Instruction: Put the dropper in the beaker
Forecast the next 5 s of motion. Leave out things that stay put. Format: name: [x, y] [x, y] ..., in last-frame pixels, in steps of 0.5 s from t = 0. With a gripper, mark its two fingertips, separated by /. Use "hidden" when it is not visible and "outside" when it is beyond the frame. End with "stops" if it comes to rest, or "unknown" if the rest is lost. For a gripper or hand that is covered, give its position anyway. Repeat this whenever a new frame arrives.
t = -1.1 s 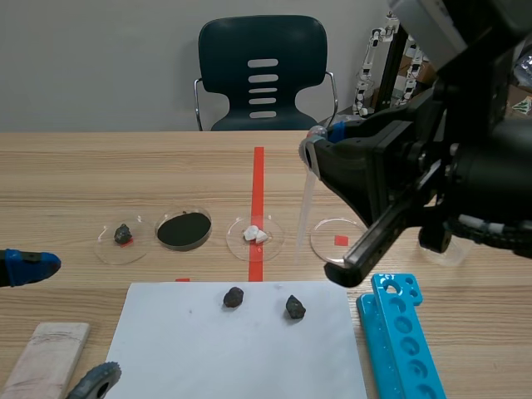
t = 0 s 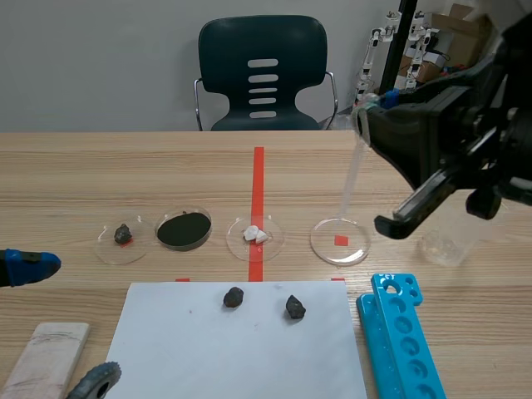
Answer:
clear plastic dropper: [357, 155] [410, 126] [445, 128] [457, 132] [469, 136] [480, 149] [480, 172] [478, 184] [472, 195] [466, 201] [464, 204]
right gripper: [377, 103]/[357, 115] [437, 76]/[416, 88] [473, 80]/[455, 90] [485, 84]/[467, 93] [497, 88]/[480, 97] [507, 102]/[490, 111] [508, 128]/[490, 136] [508, 141]/[490, 149] [510, 146]/[478, 158] [503, 143]/[462, 160] [490, 135]/[450, 156]

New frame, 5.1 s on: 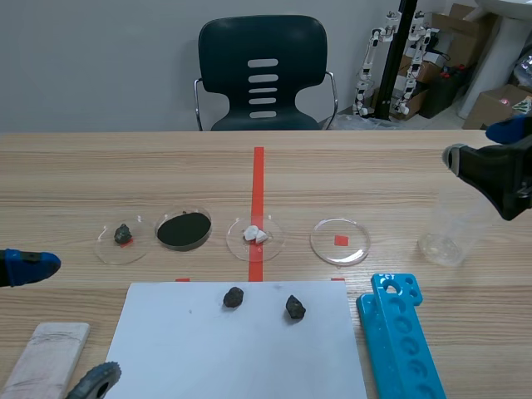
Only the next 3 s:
right gripper: [488, 133]/[448, 155] [497, 135]/[452, 164] [502, 137]/[454, 168] stops

